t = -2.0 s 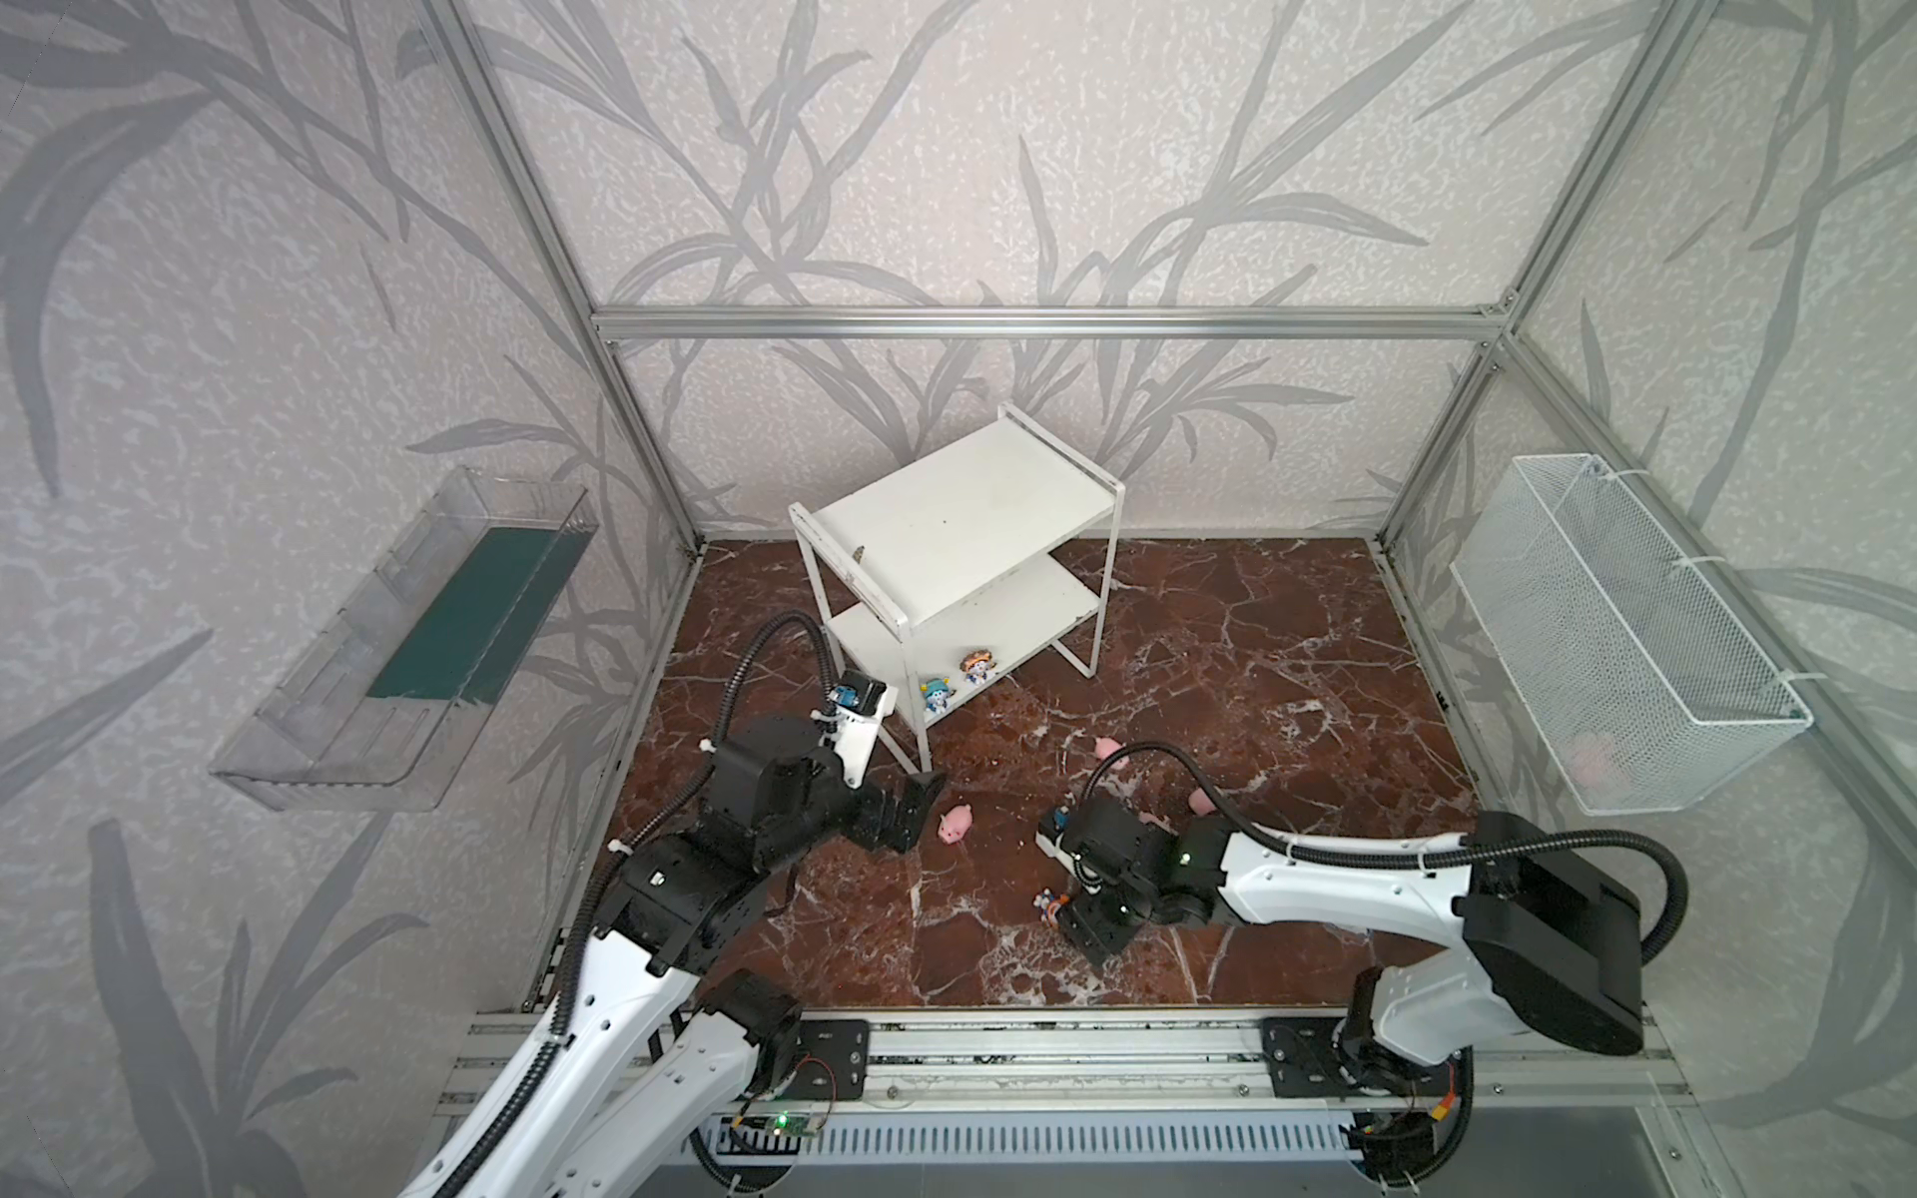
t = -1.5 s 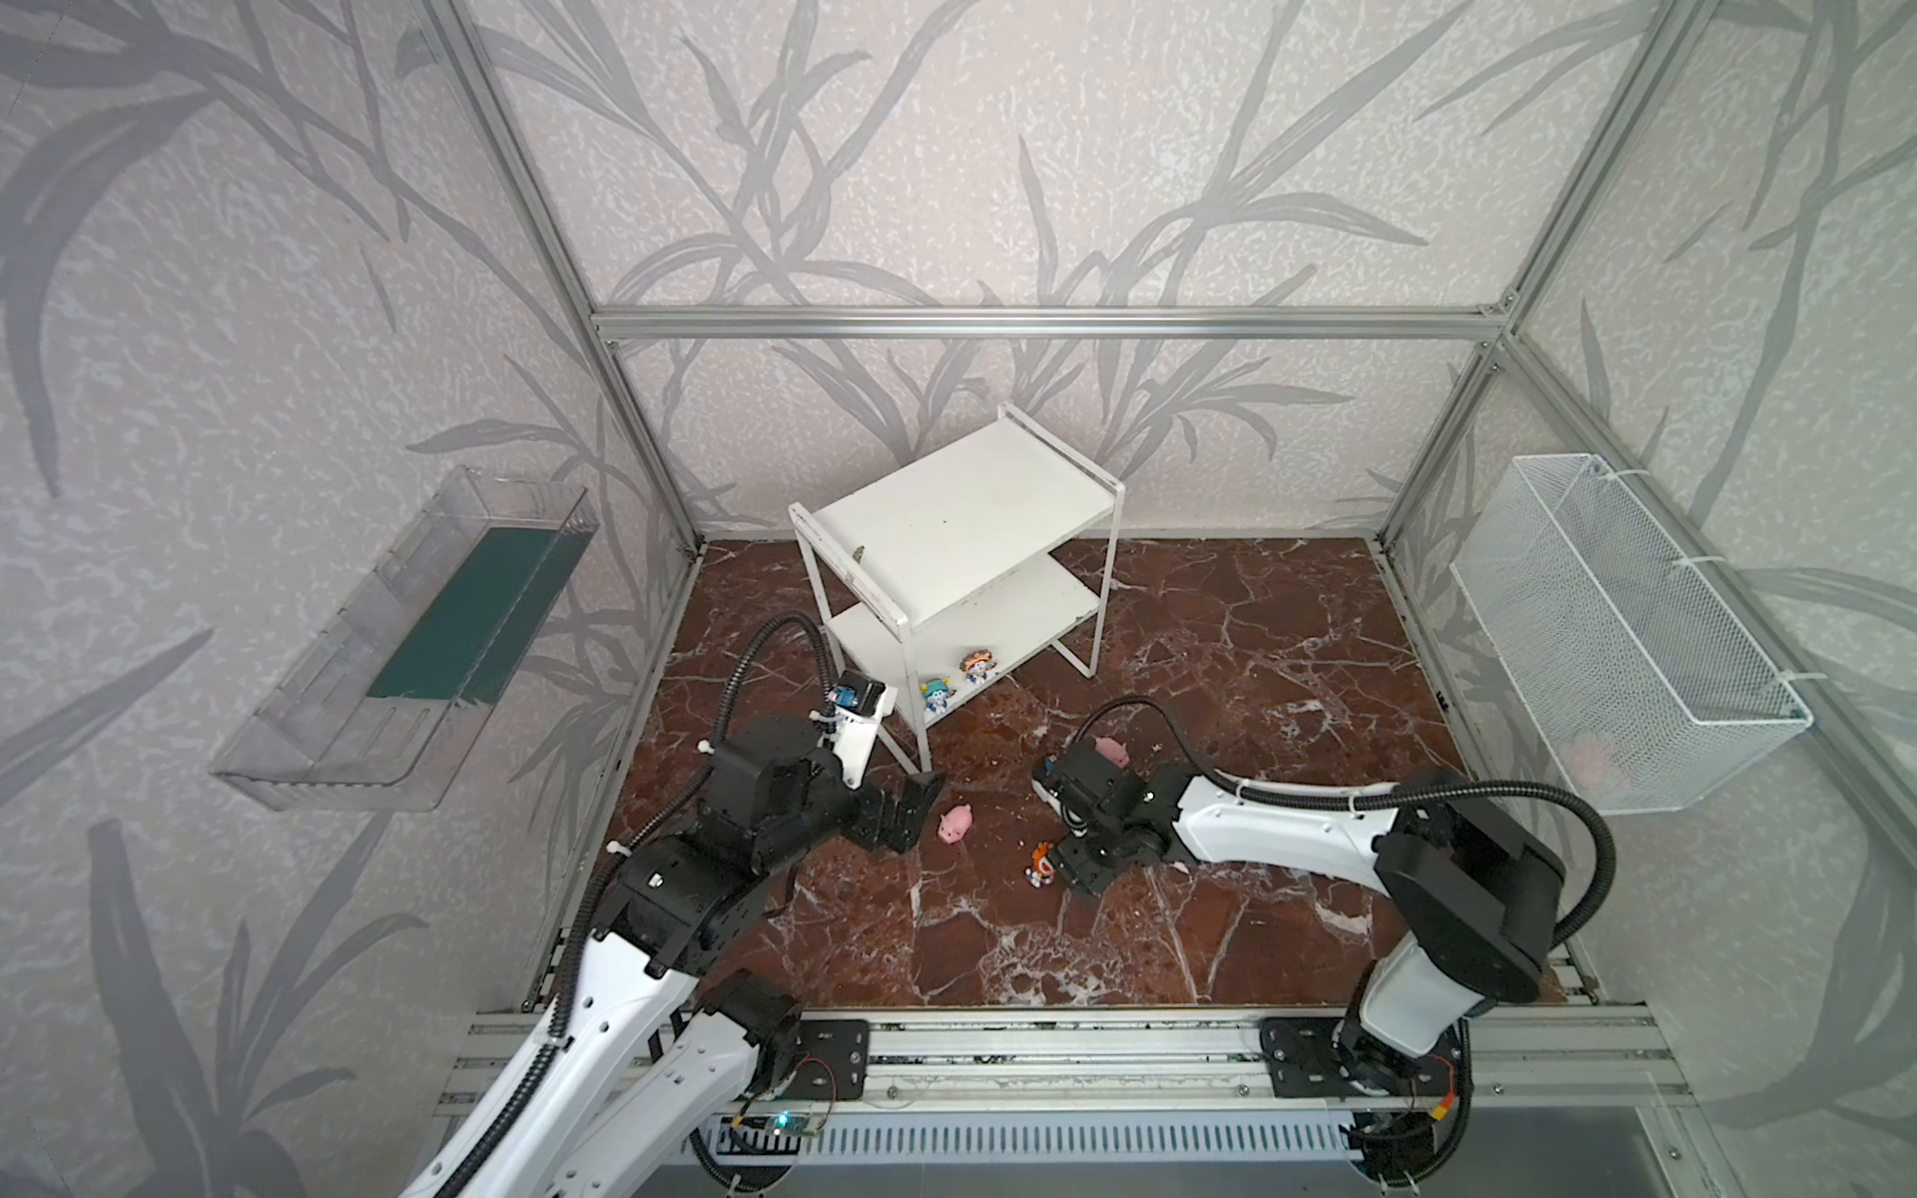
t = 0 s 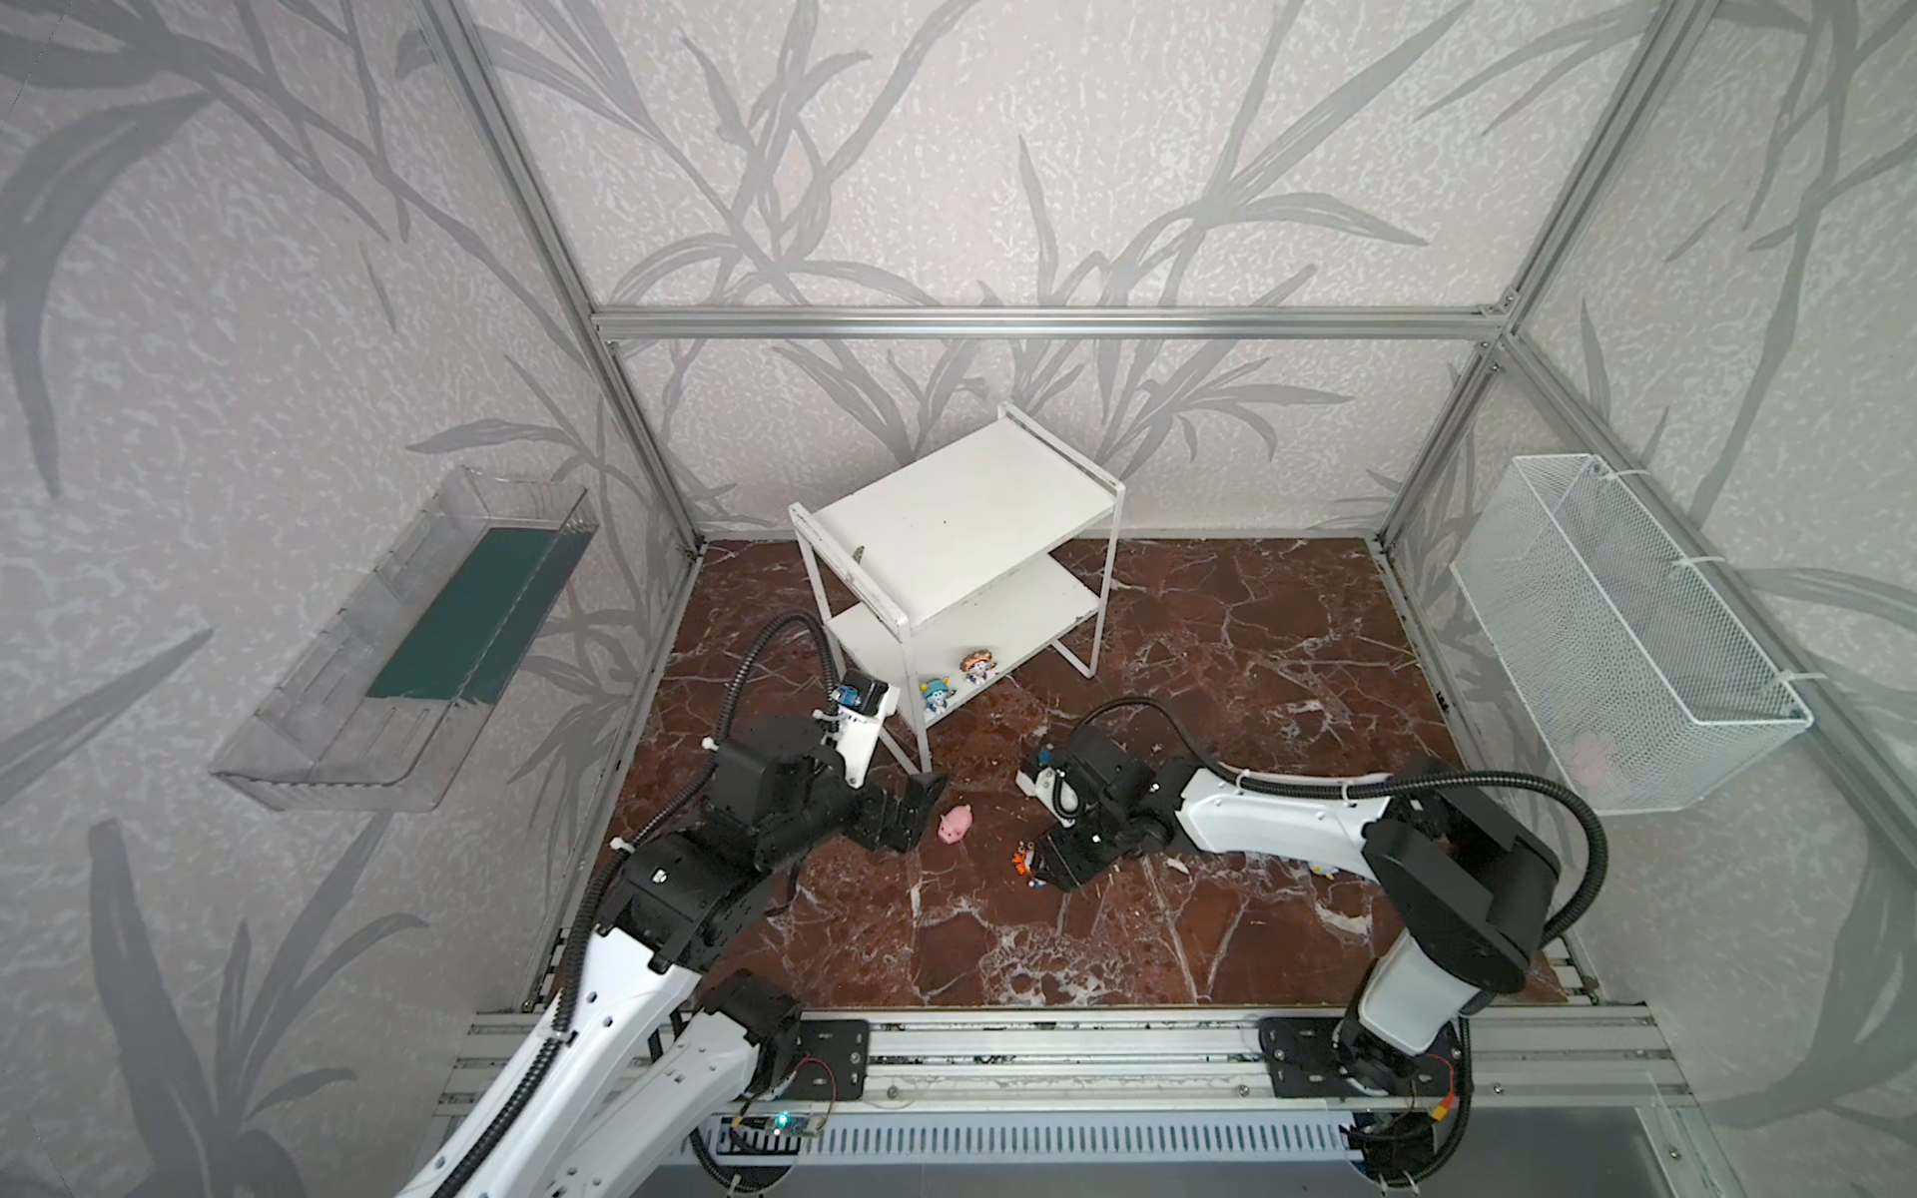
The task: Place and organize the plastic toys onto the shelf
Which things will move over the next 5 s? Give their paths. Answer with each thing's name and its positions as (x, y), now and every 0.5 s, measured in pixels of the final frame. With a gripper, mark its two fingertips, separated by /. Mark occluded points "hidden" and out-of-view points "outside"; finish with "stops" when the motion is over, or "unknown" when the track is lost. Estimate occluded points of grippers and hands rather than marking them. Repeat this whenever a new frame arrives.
orange-hooded toy figurine: (1027, 860) (1029, 860) (1029, 845) (1044, 769) (1045, 692) (1032, 649) (1023, 631) stops
robot's right gripper: (1036, 871)/(1060, 853) (1027, 870)/(1045, 857) (1023, 865)/(1036, 853) (1037, 775)/(1049, 760) (1051, 684)/(1063, 669) (1022, 645)/(1032, 628) (1011, 645)/(1021, 629) (1015, 629)/(1026, 614) (1012, 634)/(1022, 619) (1012, 639)/(1022, 622) (1022, 652)/(1039, 626)

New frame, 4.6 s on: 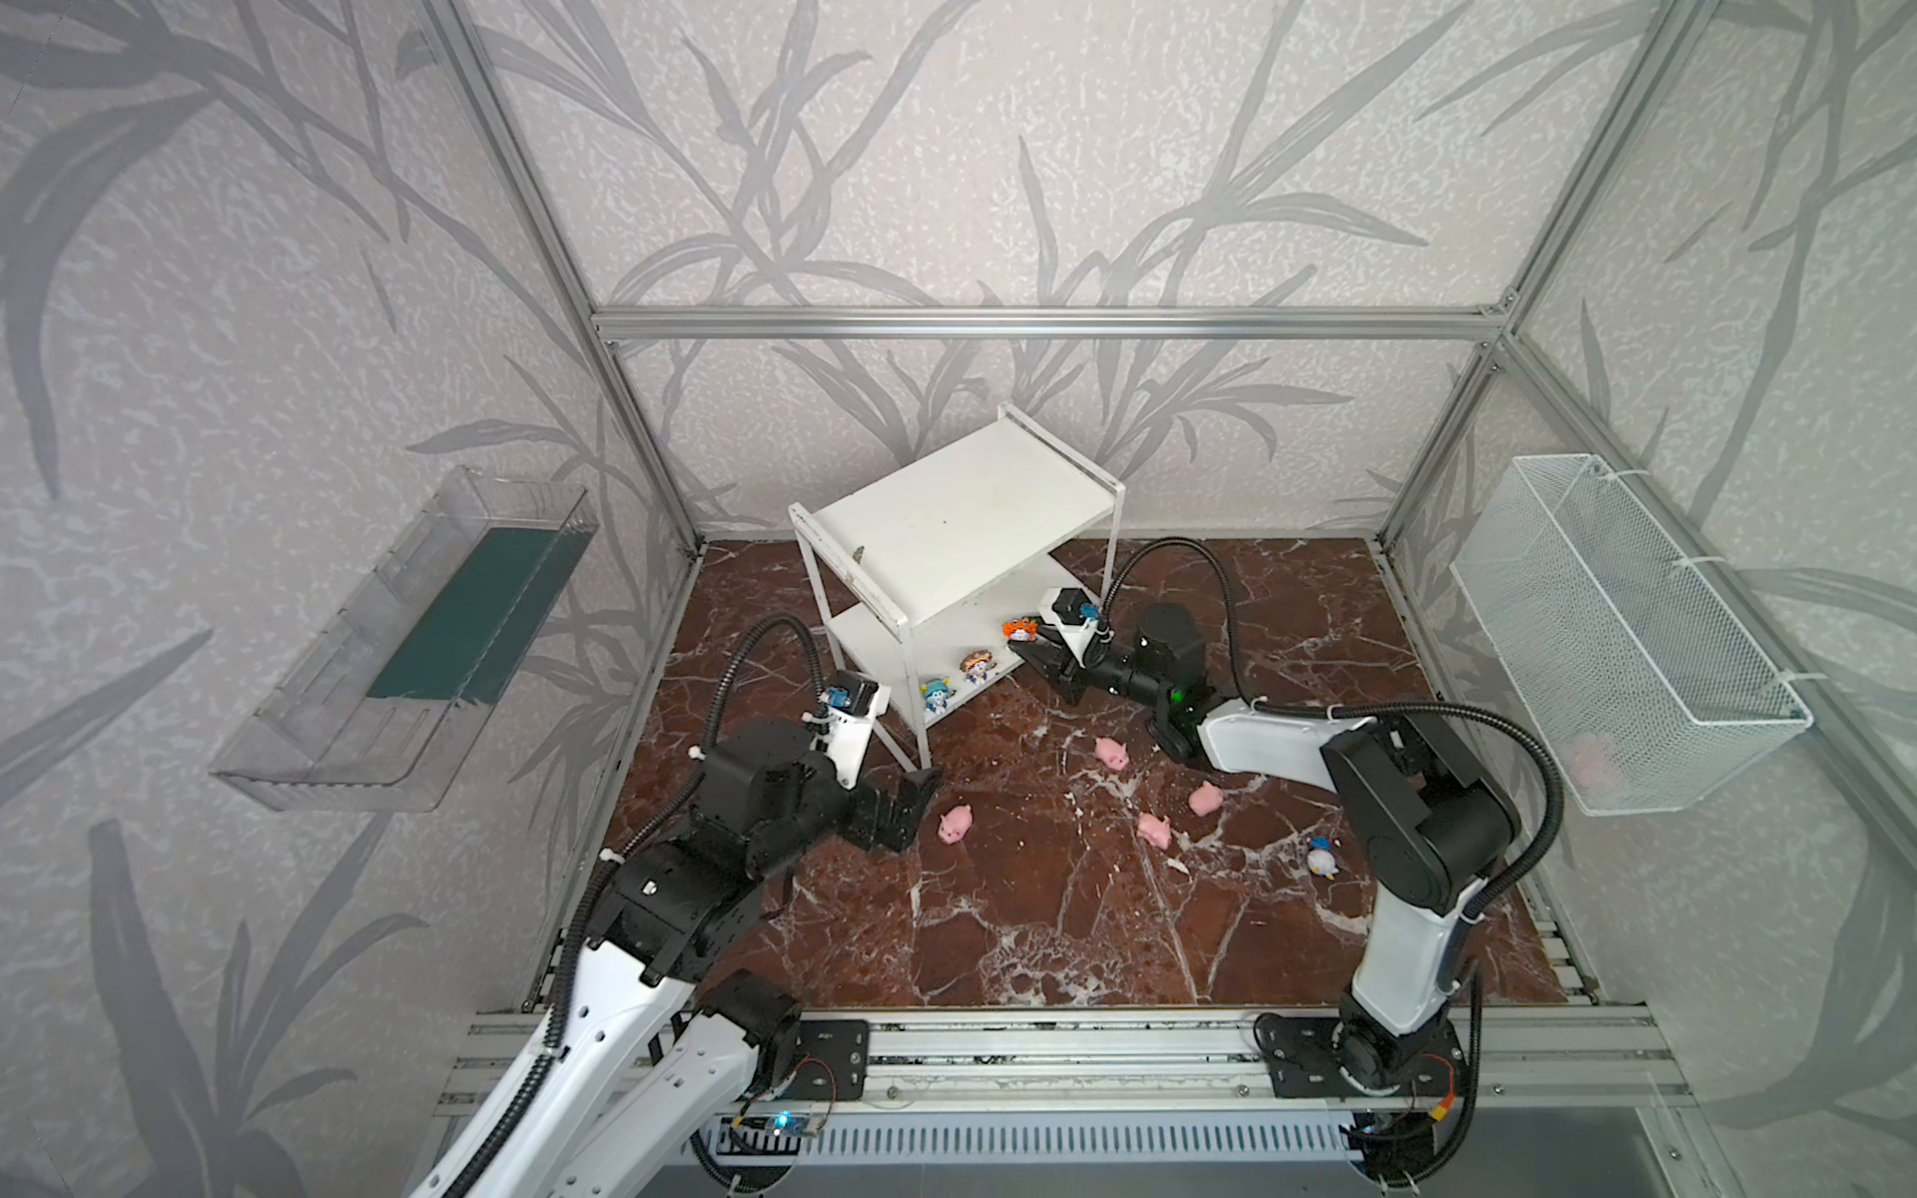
robot's right gripper: (1012, 642)/(1023, 622) (1023, 651)/(1040, 625) (1022, 644)/(1042, 618) (1025, 611)/(1047, 597) (1014, 615)/(1038, 604) (1005, 615)/(1023, 607) (990, 622)/(1017, 609) (983, 615)/(1009, 602) (986, 612)/(1003, 604) (1005, 623)/(1021, 615) (999, 621)/(1030, 606)

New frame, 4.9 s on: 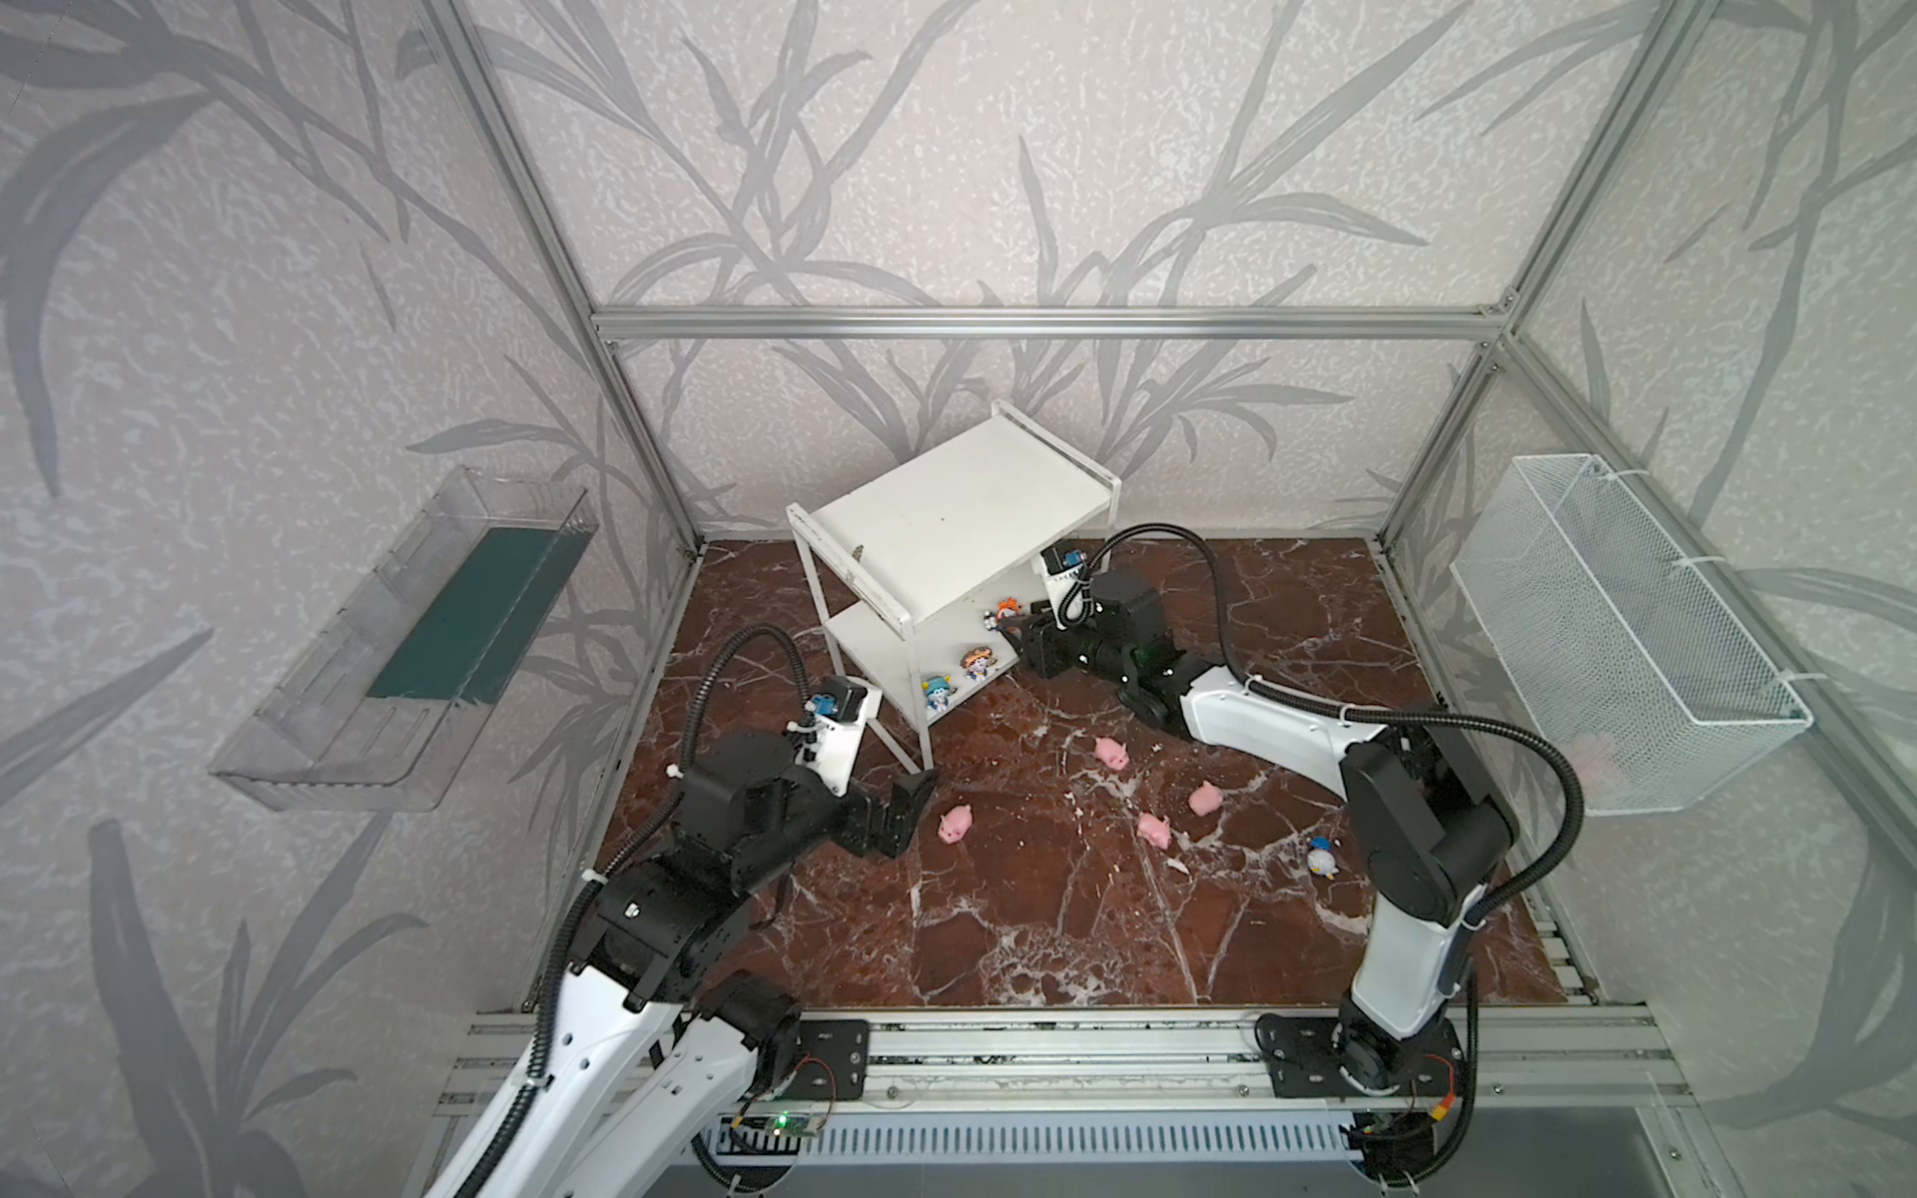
orange-hooded toy figurine: (1003, 611) (1003, 611) (1005, 609) (1006, 608) (1009, 608) (1012, 608) (1012, 608) (1013, 608) (1015, 610) (1032, 621) (1059, 644)
robot's right gripper: (1001, 621)/(1029, 608) (992, 614)/(1027, 597) (982, 616)/(1023, 596) (987, 619)/(1023, 599) (1000, 629)/(1034, 607) (1004, 631)/(1047, 602) (991, 624)/(1037, 595) (988, 620)/(1030, 595) (996, 619)/(1026, 601) (1014, 632)/(1041, 614) (1041, 661)/(1065, 634)

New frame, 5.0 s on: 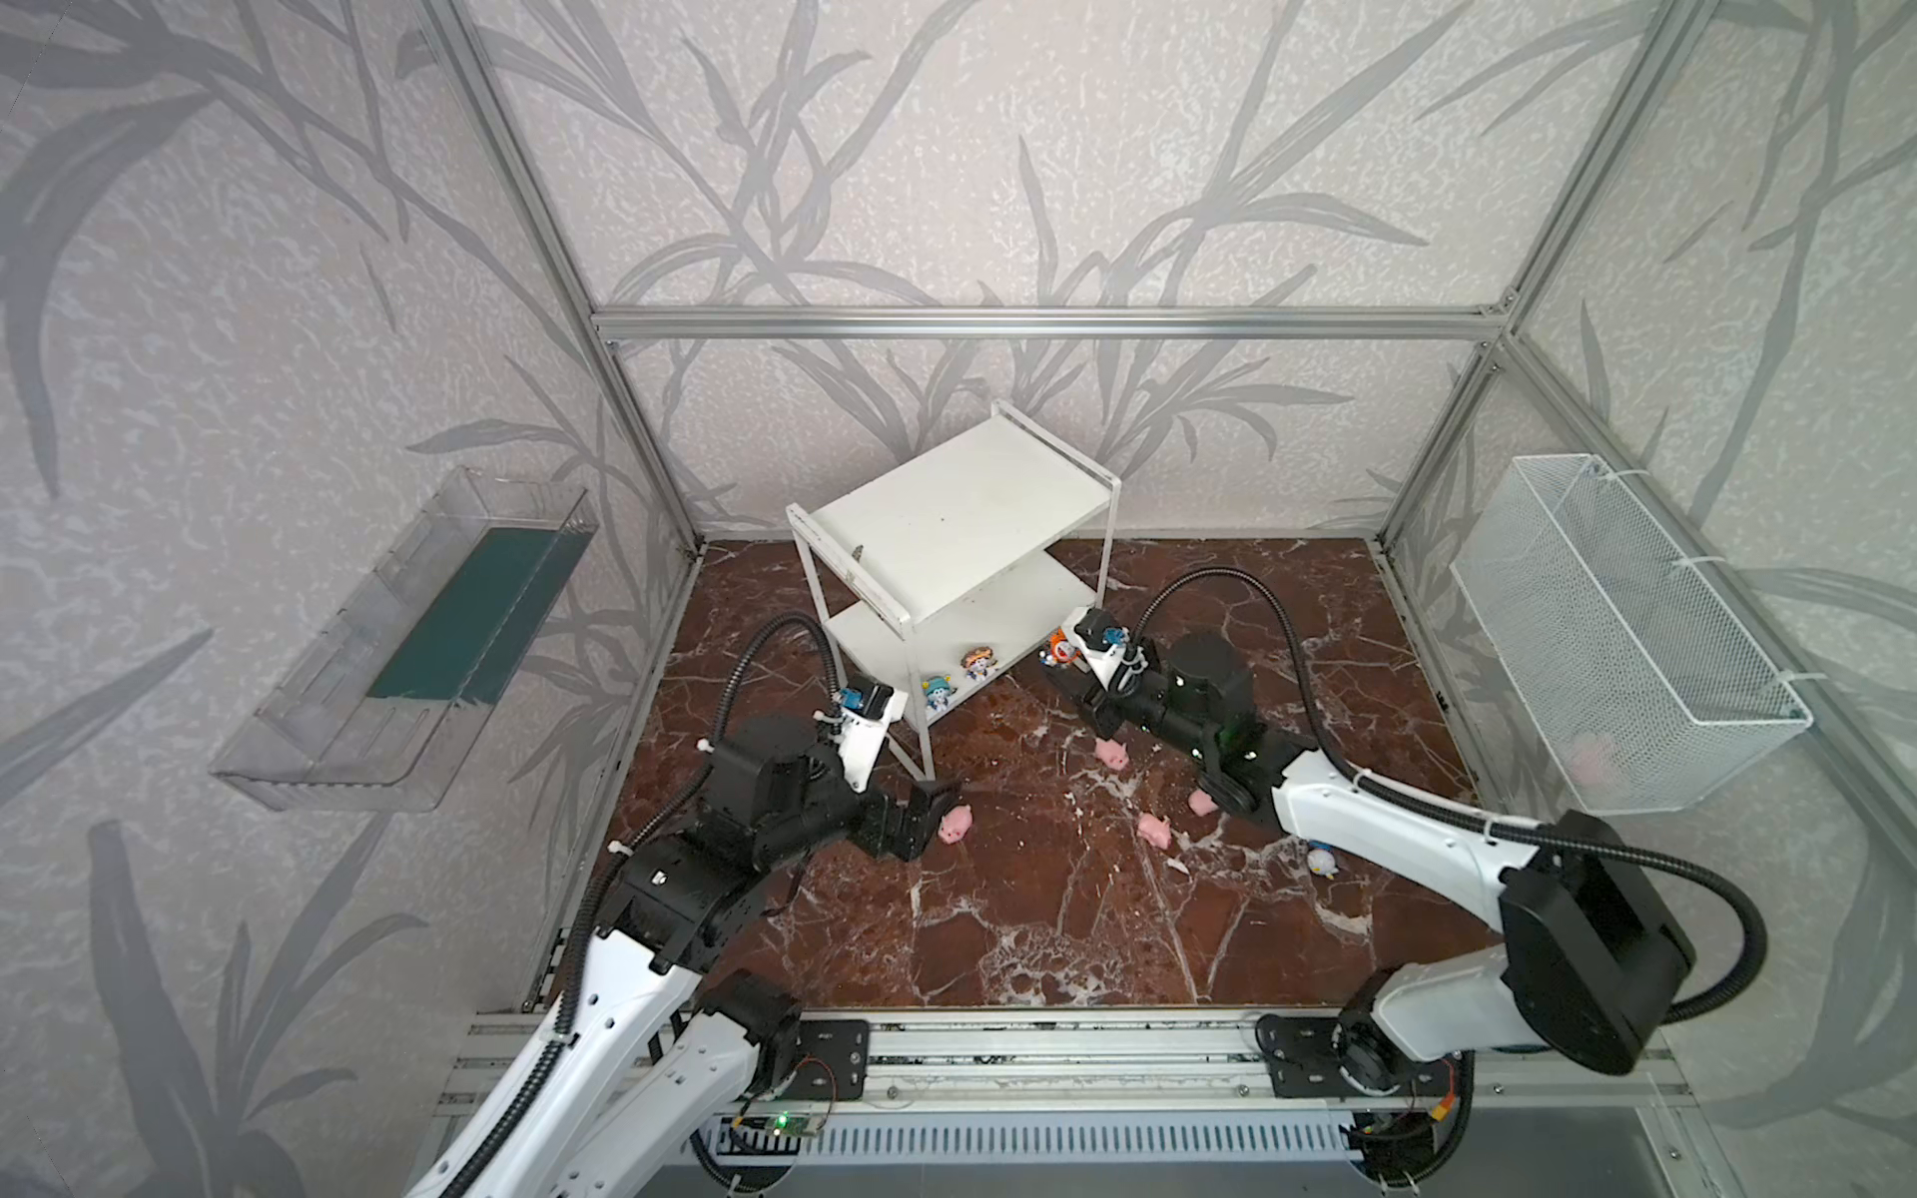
orange-hooded toy figurine: (1060, 647) (1012, 770) (1003, 803) (1000, 782) (997, 785) (986, 794) (988, 791) (988, 791) (978, 793) (974, 791) (981, 778)
robot's left gripper: (895, 742)/(959, 785) (925, 757)/(978, 805) (954, 774)/(988, 818) (974, 793)/(995, 824) (976, 796)/(991, 816) stops
robot's right gripper: (1043, 665)/(1066, 638) (1007, 790)/(1016, 746) (995, 832)/(1001, 787) (991, 810)/(1000, 764) (987, 816)/(993, 771) (976, 825)/(981, 781) (977, 820)/(984, 776) (976, 819)/(984, 772) (964, 824)/(972, 776) (961, 823)/(970, 775) (978, 809)/(996, 736)

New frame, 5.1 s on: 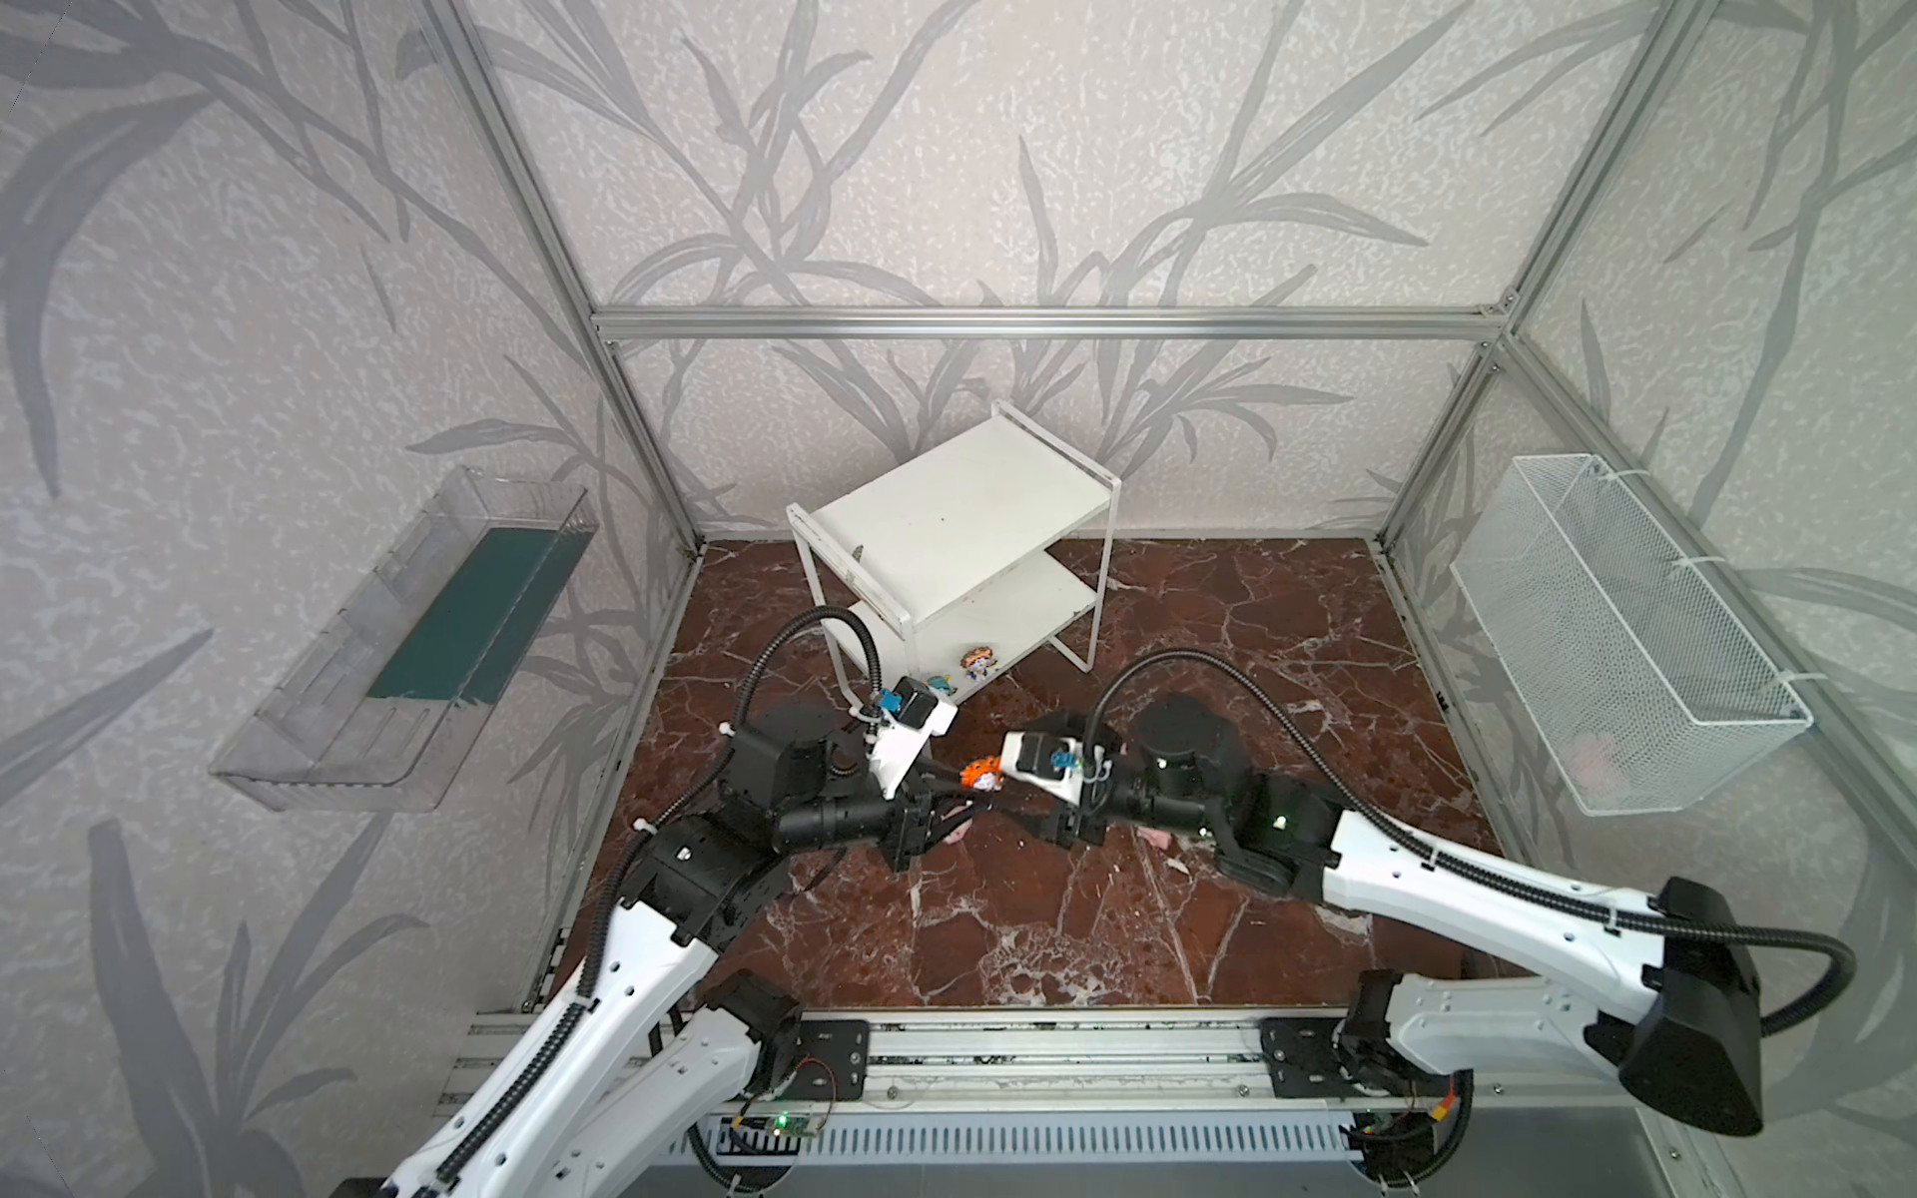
orange-hooded toy figurine: (982, 776) (1015, 872) (1009, 896) (997, 897) (985, 898) (977, 898) hidden hidden hidden hidden (1041, 709)
robot's left gripper: (981, 787)/(990, 801) (985, 807)/(985, 807) (969, 798)/(991, 831) (958, 800)/(995, 847) (952, 794)/(998, 852) (936, 785)/(987, 847) (912, 774)/(969, 838) stops
robot's right gripper: (994, 798)/(1013, 727) (1032, 765)/(1046, 704) (1036, 846)/(1054, 800) (1032, 898)/(1055, 850) (1010, 899)/(1024, 846) (985, 919)/(982, 868) (963, 925)/(959, 880) (964, 919)/(964, 874) (974, 909)/(975, 885) (1010, 841)/(1017, 821) (1049, 693)/(1054, 679)

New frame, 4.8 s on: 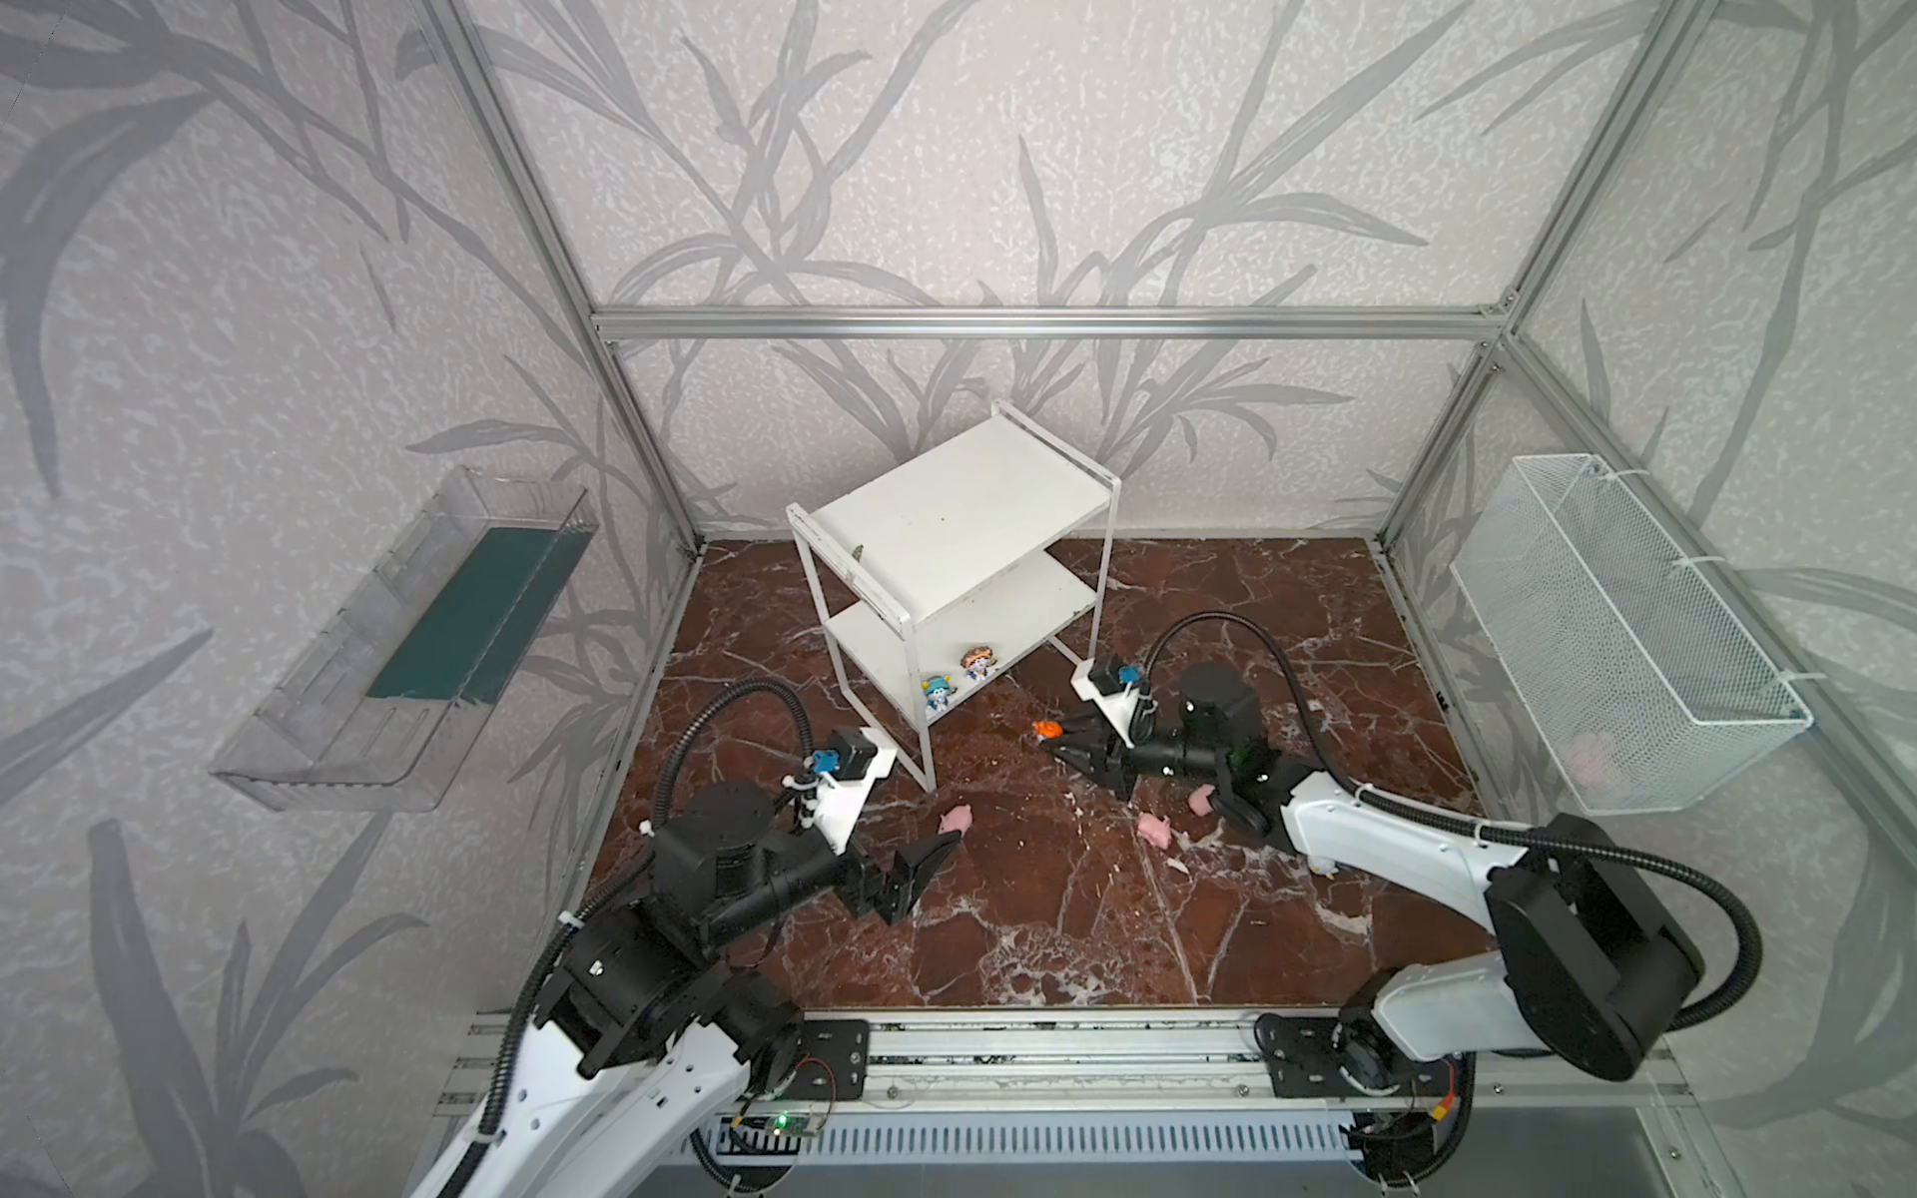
orange-hooded toy figurine: (1048, 737) (1031, 668) (1016, 635) (1009, 635) (1012, 632) (1008, 628) (1006, 626) (1001, 626) (991, 628) stops
robot's right gripper: (1044, 743)/(1051, 728) (1020, 649)/(1024, 636) (1010, 636)/(1016, 622) (1005, 639)/(1012, 626) (1006, 636)/(1015, 621) (1013, 637)/(1024, 618) (1013, 638)/(1025, 619) (1002, 629)/(1016, 615) (990, 630)/(1007, 620) (1006, 635)/(1017, 628) (989, 637)/(1004, 623)

